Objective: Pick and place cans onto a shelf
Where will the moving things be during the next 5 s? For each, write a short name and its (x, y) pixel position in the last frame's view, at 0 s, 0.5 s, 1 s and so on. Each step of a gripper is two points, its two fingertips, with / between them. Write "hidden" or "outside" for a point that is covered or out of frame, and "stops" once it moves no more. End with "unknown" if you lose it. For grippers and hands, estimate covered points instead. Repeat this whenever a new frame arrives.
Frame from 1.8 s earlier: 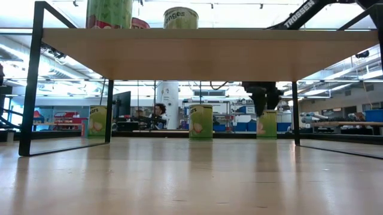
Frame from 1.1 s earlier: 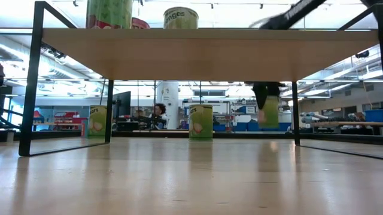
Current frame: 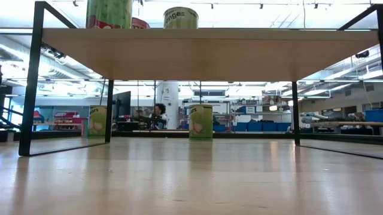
green pears can: hidden hidden hidden hidden (221, 10) (225, 11) (204, 11) (185, 11) (176, 11) (171, 11) (171, 11)
right gripper: outside outside outside outside outside (249, 11)/(254, 15) (226, 11)/(231, 14) outside outside outside outside

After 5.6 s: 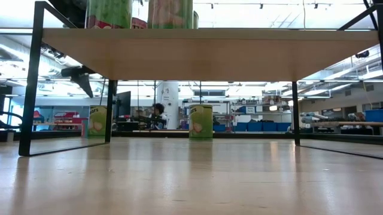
green pears can: (99, 122) (98, 122) (98, 122) (100, 121) (107, 121) (112, 122) (116, 122) (120, 122) (121, 122) (121, 116) (128, 89)
left gripper: (92, 98)/(116, 96) (93, 101)/(117, 99) (92, 104)/(116, 101) (88, 108)/(113, 104) (92, 110)/(115, 107) (100, 108)/(122, 107) (106, 111)/(127, 109) (109, 113)/(130, 110) (112, 112)/(132, 109) (111, 110)/(132, 109) (118, 80)/(139, 79)
right gripper: outside outside (203, 2)/(206, 4) (204, 4)/(206, 6) (204, 4)/(206, 6) (204, 4)/(206, 6) (204, 5)/(207, 6) (205, 5)/(207, 7) (205, 5)/(207, 7) (206, 5)/(208, 7) (212, 5)/(215, 7)

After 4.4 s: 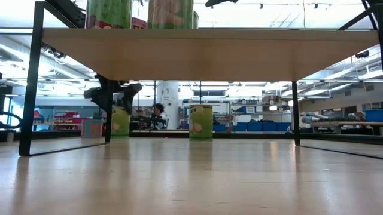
green pears can: (119, 122) (126, 94) hidden hidden (253, 4) (242, 20) (238, 27) stops
left gripper: (110, 116)/(130, 115) (117, 86)/(137, 85) (130, 29)/(151, 26) outside outside (245, 9)/(225, 25) (241, 4)/(225, 18) outside outside outside outside
right gripper: (205, 5)/(207, 7) (211, 5)/(213, 7) outside (210, 5)/(214, 6) outside outside outside outside outside outside (242, 4)/(245, 6)

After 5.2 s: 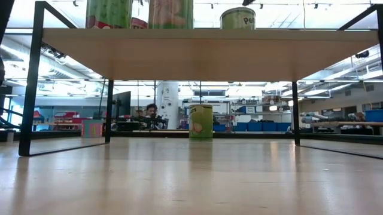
green pears can: (238, 27) (238, 27) (230, 28) (224, 29) stops
green pears can: (200, 122) (200, 122) (200, 122) (200, 122) (200, 122) (200, 122) (200, 122) (200, 122) (201, 123) (202, 80) (211, 32)
right gripper: (242, 4)/(245, 6) (235, 13)/(241, 15) (228, 17)/(235, 18) (221, 21)/(229, 22) (220, 20)/(229, 22) (217, 45)/(231, 45) (208, 76)/(220, 76) (197, 102)/(205, 102) (197, 111)/(203, 111) (198, 70)/(206, 69) (207, 23)/(216, 23)

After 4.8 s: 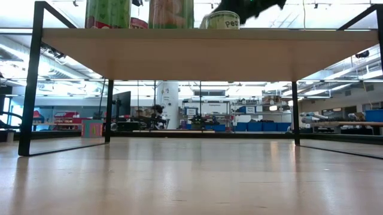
green pears can: (211, 32) hidden hidden hidden (234, 5) (234, 9) (230, 11) stops

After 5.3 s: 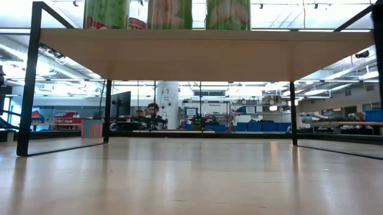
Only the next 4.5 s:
small red and green can: hidden hidden hidden hidden hidden (270, 11) (264, 23) (263, 33) hidden hidden
right gripper: outside outside outside outside outside outside (247, 24)/(280, 28) (246, 36)/(279, 38) (248, 42)/(283, 44) (248, 37)/(282, 38)

